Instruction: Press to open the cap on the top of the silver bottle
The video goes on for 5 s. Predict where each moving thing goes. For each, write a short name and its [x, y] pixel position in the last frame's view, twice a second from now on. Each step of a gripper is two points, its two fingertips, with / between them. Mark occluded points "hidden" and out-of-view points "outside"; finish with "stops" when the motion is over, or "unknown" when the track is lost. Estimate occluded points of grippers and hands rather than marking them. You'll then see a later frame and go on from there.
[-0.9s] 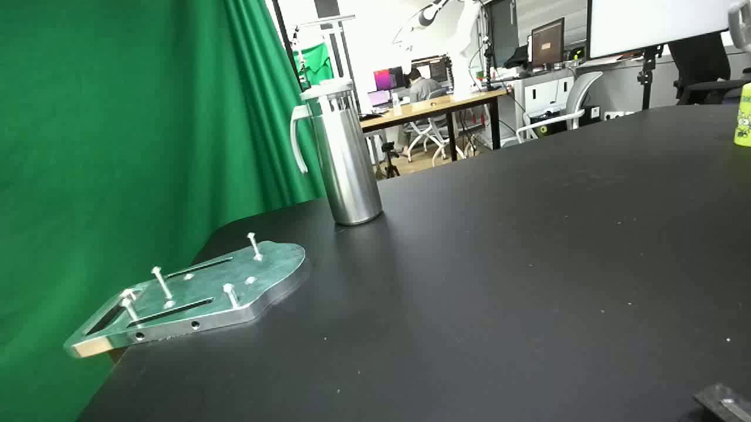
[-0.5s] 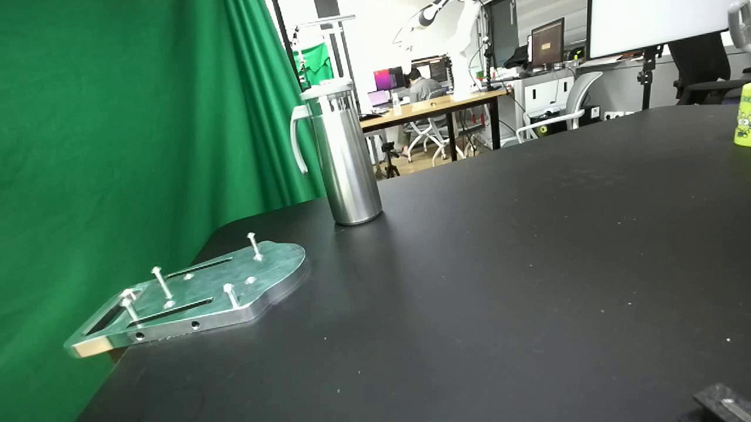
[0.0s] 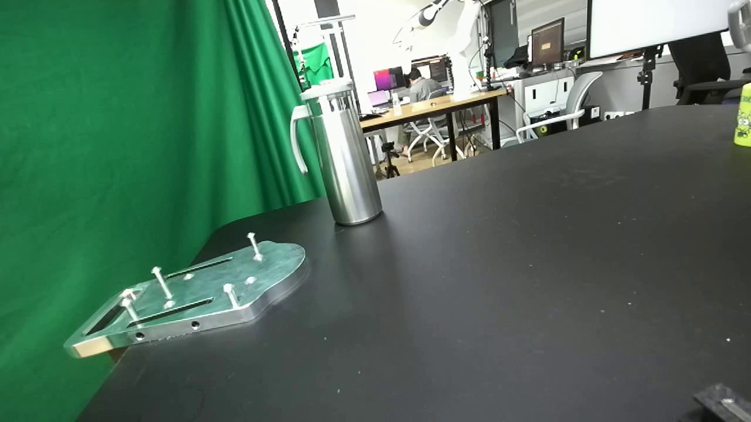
black robot gripper: outside outside outside outside outside [404, 4]/[410, 2] [354, 35]/[359, 35] [321, 69]/[327, 69] [315, 81]/[321, 80] stops

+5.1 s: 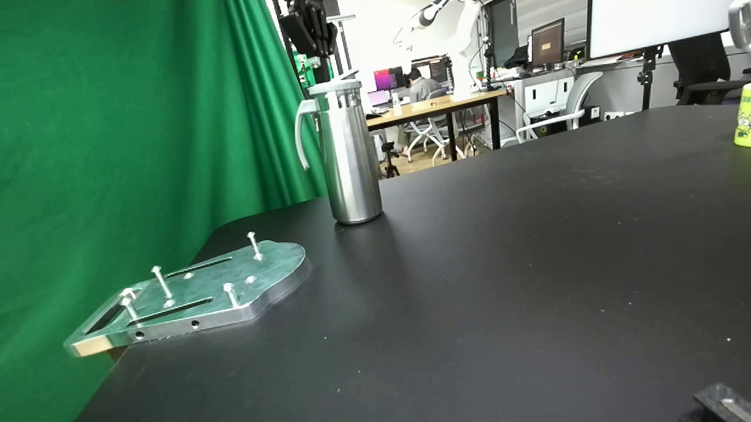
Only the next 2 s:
black robot gripper: [320, 83]/[326, 82] [311, 86]/[317, 85] [313, 64]/[319, 63] outside outside

